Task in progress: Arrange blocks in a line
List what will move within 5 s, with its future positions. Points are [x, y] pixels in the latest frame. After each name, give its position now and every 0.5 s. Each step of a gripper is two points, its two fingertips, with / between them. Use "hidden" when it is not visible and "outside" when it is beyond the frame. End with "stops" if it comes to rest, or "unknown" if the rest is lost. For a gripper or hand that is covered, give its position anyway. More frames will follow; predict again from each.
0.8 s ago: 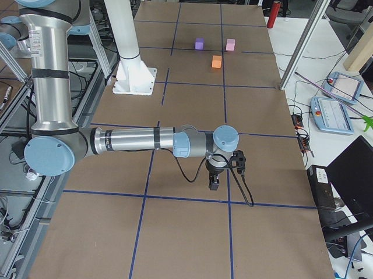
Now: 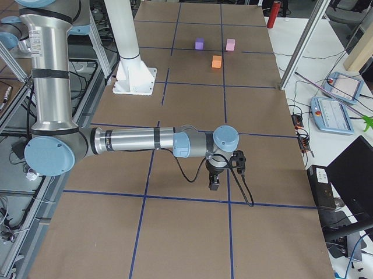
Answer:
orange block: [217, 62] [217, 62] [217, 62] [217, 62] [217, 62] [217, 59] [218, 51] [219, 43] [217, 43] stops
right gripper: outside outside [221, 47]/[221, 42] [220, 55]/[220, 50] [218, 60]/[218, 56] [218, 61]/[218, 57] [218, 53]/[218, 49] [219, 45]/[219, 41] [217, 45]/[217, 41] [216, 45]/[216, 41] [216, 40]/[216, 36]

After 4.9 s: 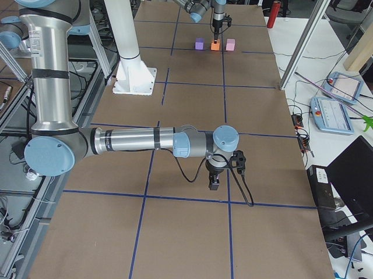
right gripper: [216, 44]/[216, 40] [219, 20]/[219, 16] outside outside outside outside outside outside outside outside outside

